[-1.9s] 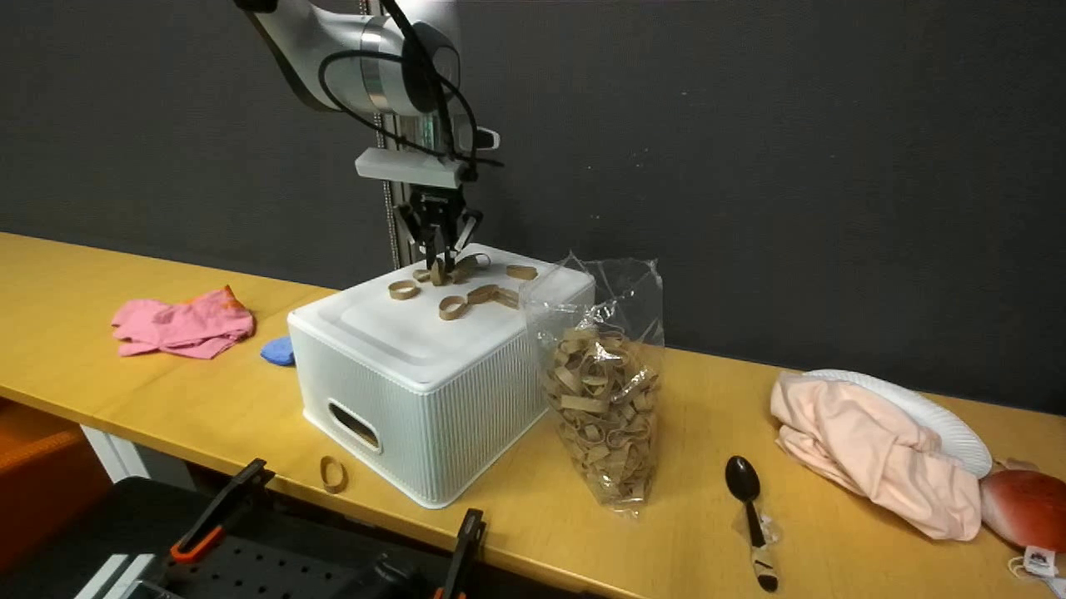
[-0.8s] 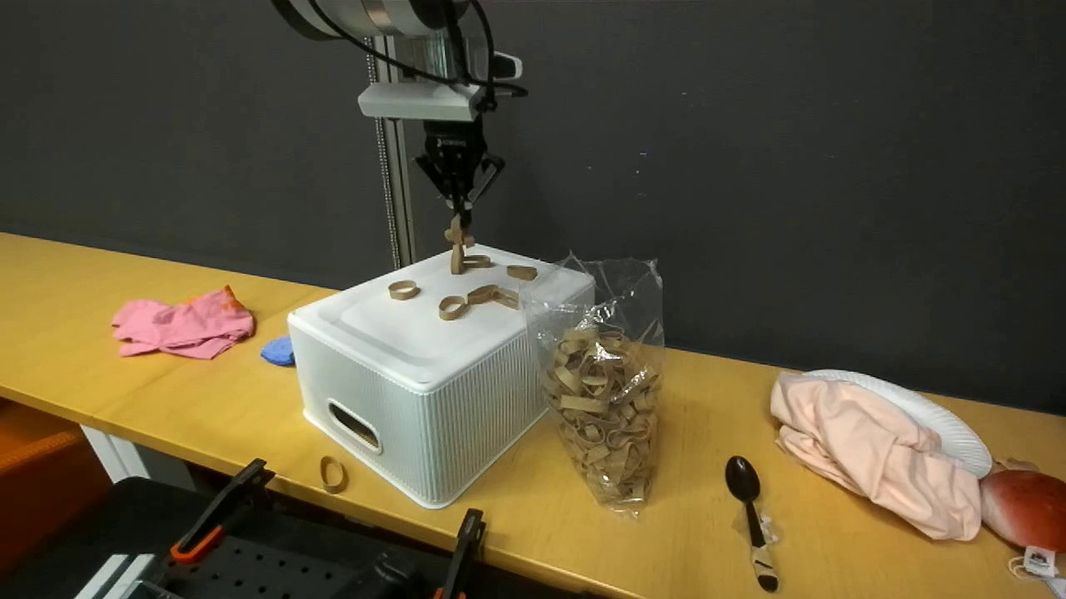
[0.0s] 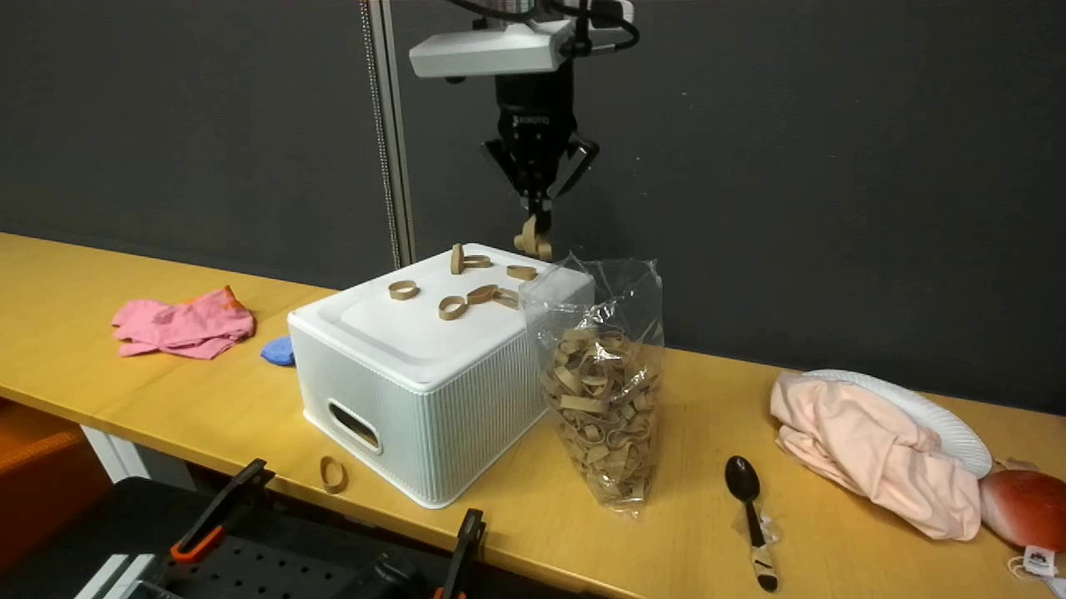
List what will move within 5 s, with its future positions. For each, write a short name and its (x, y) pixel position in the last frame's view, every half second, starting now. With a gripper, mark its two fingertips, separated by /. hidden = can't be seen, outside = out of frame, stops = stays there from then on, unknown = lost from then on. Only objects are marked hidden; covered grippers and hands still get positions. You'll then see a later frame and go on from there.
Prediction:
tan rubber band: (528, 236) (556, 261) (568, 287) (573, 314) (578, 341) stops
tan rubber band: (535, 246) (563, 271) (581, 297) (593, 322) (605, 348) stops
tan rubber band: (506, 298) (506, 298) (506, 298) (506, 298) (506, 298) (506, 298) (506, 298) (506, 298) (494, 299) (481, 299) (473, 294)
gripper: (543, 230)/(541, 229) (576, 259)/(574, 259) (597, 282)/(594, 281) (625, 297)/(584, 287) (634, 271)/(557, 257) (546, 209)/(478, 202) (508, 229)/(447, 222) (497, 276)/(441, 266) (496, 292)/(443, 282) (483, 293)/(459, 288) (475, 284)/(475, 284)

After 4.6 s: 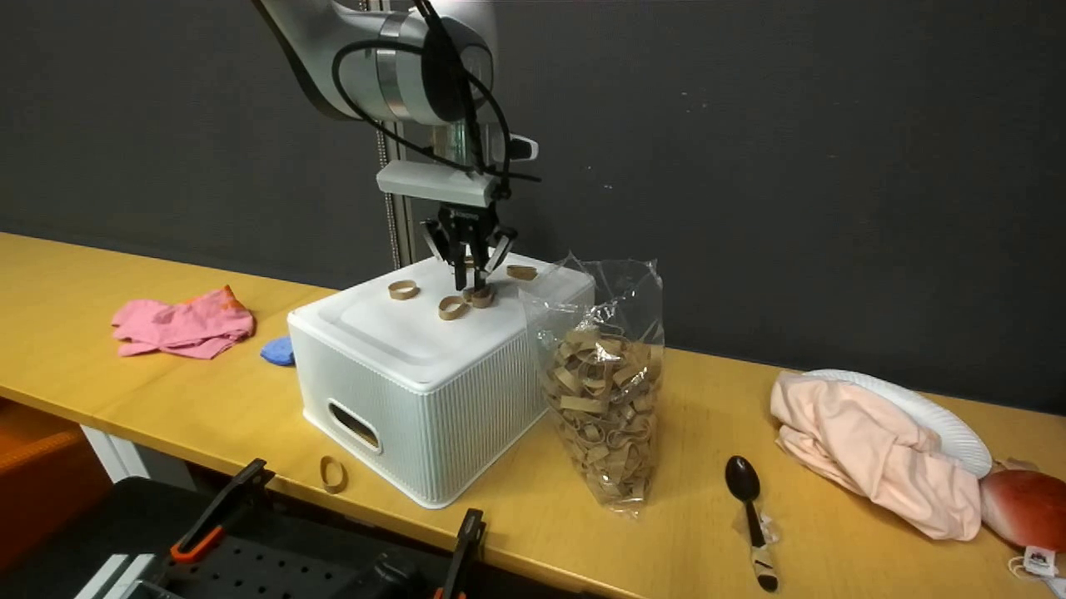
tan rubber band: (478, 299) (471, 293) (464, 287) (458, 282) (457, 296) (459, 295) (461, 293) stops
gripper: (481, 292)/(462, 289) (475, 280)/(474, 280) (468, 266)/(468, 266) (455, 279)/(455, 279) (462, 287)/(458, 286) (482, 292)/(446, 284) (502, 301)/(448, 290) (497, 303)/(448, 293) (489, 309)/(451, 301) (476, 309)/(464, 307) (471, 301)/(468, 300)

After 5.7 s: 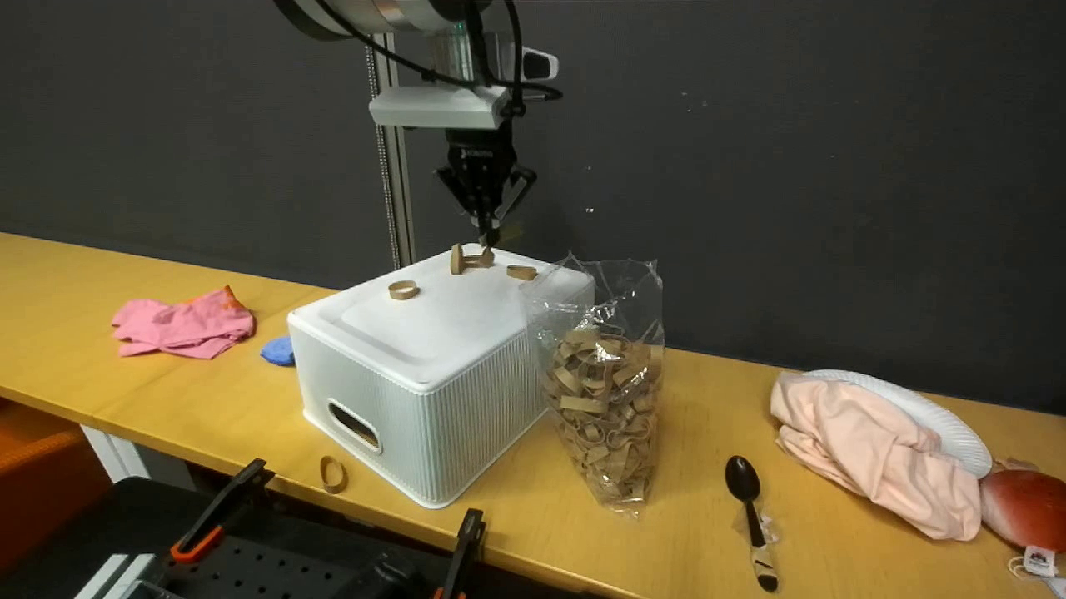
tan rubber band: (486, 253) (514, 254) (543, 281) (560, 296) (570, 296) (588, 290) (585, 307) (581, 325) stops
tan rubber band: (506, 231) (539, 232) (570, 257) (588, 272) (605, 276) (617, 268) (615, 297) (611, 329) (610, 339) stops
tan rubber band: (488, 238) (516, 237) (545, 262) (564, 278) (578, 283) (592, 272) (593, 304) (593, 339) (593, 351) stops
gripper: (493, 244)/(490, 244) (519, 239)/(516, 239) (559, 271)/(556, 271) (574, 281)/(571, 280) (585, 287)/(581, 286) (599, 277)/(596, 276) (606, 276)/(593, 273) (616, 273)/(566, 259) (604, 231)/(540, 215) (555, 222)/(499, 212) (520, 239)/(470, 230)

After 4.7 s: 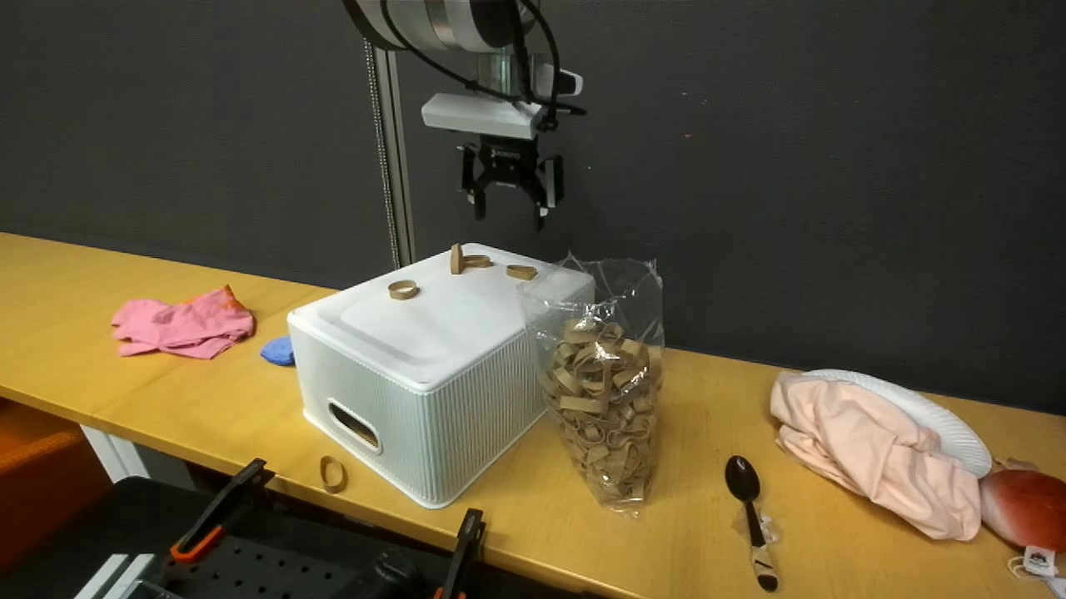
tan rubber band: (456, 260) (456, 260) (456, 260) (454, 261) (451, 263) (451, 263) (453, 263) (465, 265) (466, 265) (480, 235) (498, 221)
tan rubber band: (476, 261) (476, 261) (476, 261) (476, 261) (476, 261) (476, 261) (475, 261) (481, 261) (480, 258) (497, 228) (519, 215)
gripper: (537, 231)/(483, 221) (516, 242)/(467, 234) (497, 247)/(449, 239) (510, 256)/(462, 247) (498, 261)/(451, 252) (488, 265)/(440, 256) (485, 271)/(444, 264) (476, 270)/(462, 268) (469, 267)/(467, 267) (477, 233)/(475, 232) (508, 223)/(505, 223)

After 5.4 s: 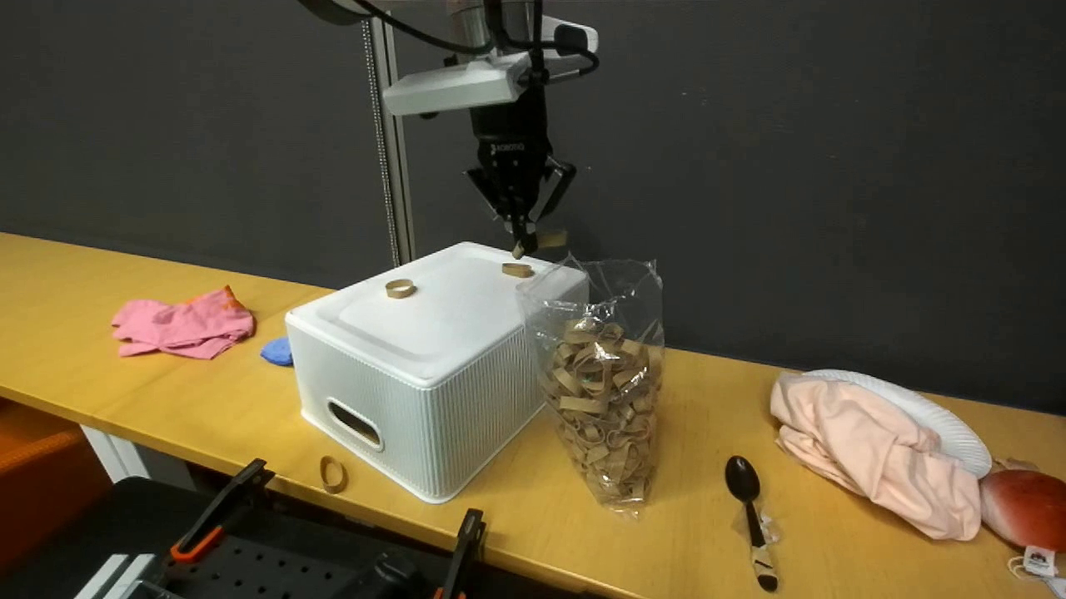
tan rubber band: (521, 246) (543, 265) (564, 283) (581, 305) (580, 336) stops
tan rubber band: (548, 240) (569, 258) (591, 276) (608, 300) (606, 339) stops
gripper: (531, 252)/(528, 252) (550, 269)/(547, 269) (585, 288)/(582, 288) (596, 307)/(580, 304) (608, 276)/(557, 266) (599, 218)/(540, 205) (566, 253)/(514, 238) (555, 267)/(506, 254) (537, 270)/(496, 259) (527, 271)/(511, 267) (520, 267)/(519, 267)

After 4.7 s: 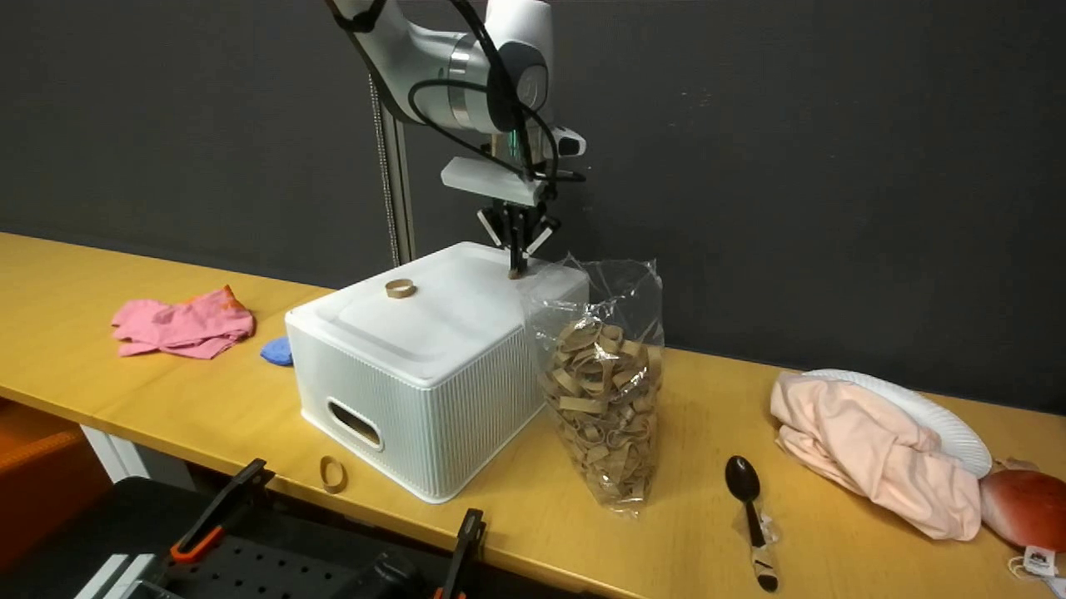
tan rubber band: (516, 270) (492, 255) (468, 240) (431, 257) (403, 272) (403, 277) (403, 282) (401, 283) (400, 284) (414, 274) (453, 251)
tan rubber band: (400, 288) (400, 288) (400, 288) (400, 288) (400, 288) (401, 289) (401, 289) (398, 289) (397, 289) (409, 281) (448, 258)
gripper: (523, 270)/(516, 268) (518, 261)/(517, 261) (474, 241)/(473, 241) (422, 260)/(421, 260) (410, 272)/(409, 272) (416, 283)/(398, 279) (416, 288)/(394, 283) (413, 291)/(393, 287) (404, 290)/(402, 290) (415, 276)/(414, 275) (466, 252)/(465, 252)

